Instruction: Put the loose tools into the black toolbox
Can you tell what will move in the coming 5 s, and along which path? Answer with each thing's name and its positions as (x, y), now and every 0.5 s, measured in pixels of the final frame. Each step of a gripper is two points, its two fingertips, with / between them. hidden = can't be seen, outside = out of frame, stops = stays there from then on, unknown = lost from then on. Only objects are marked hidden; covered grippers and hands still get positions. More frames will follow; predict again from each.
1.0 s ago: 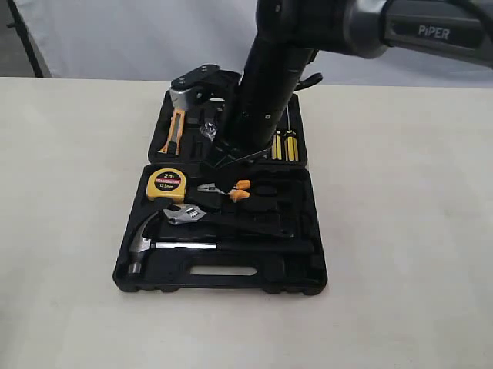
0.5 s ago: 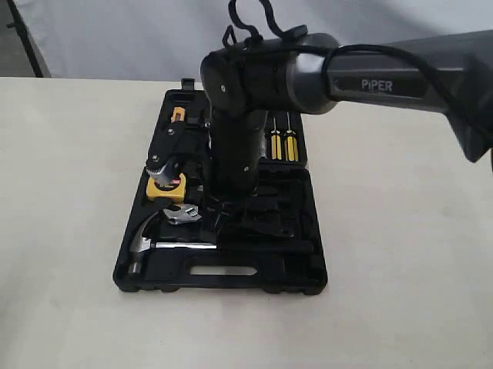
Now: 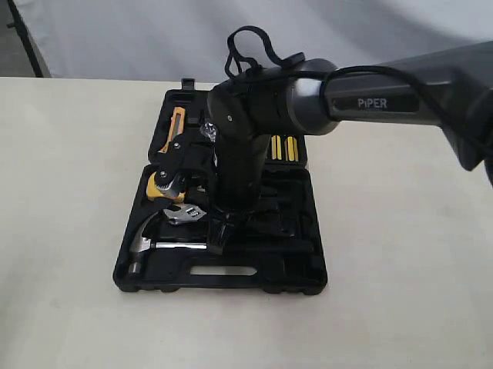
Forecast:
adjustable wrench with black handle: (227, 222) (230, 220) (232, 217) (235, 214) (234, 216) (239, 212) (246, 206) (251, 212) (252, 216) stops
black plastic toolbox: (224, 197) (224, 197) (224, 197) (224, 197) (224, 197) (230, 196) (237, 196) stops
robot's right gripper: (228, 231)/(233, 216) (226, 201)/(227, 198) (225, 207)/(227, 205) (240, 211)/(245, 207) (226, 219)/(242, 192) (232, 225)/(239, 206) (251, 213)/(254, 197) (244, 226)/(248, 212) (246, 235)/(251, 214) (236, 189)/(236, 188) (237, 209)/(237, 208)

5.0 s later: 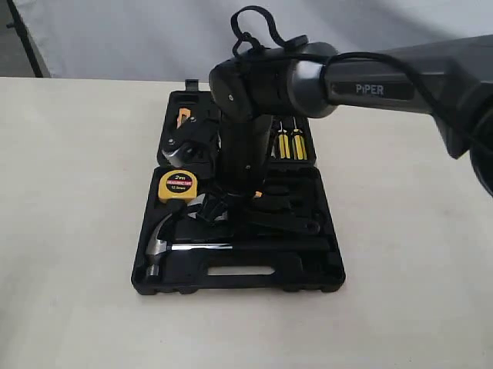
robot's right gripper: (237, 209)/(237, 208) (282, 183)/(283, 183) outside outside outside outside outside outside stops

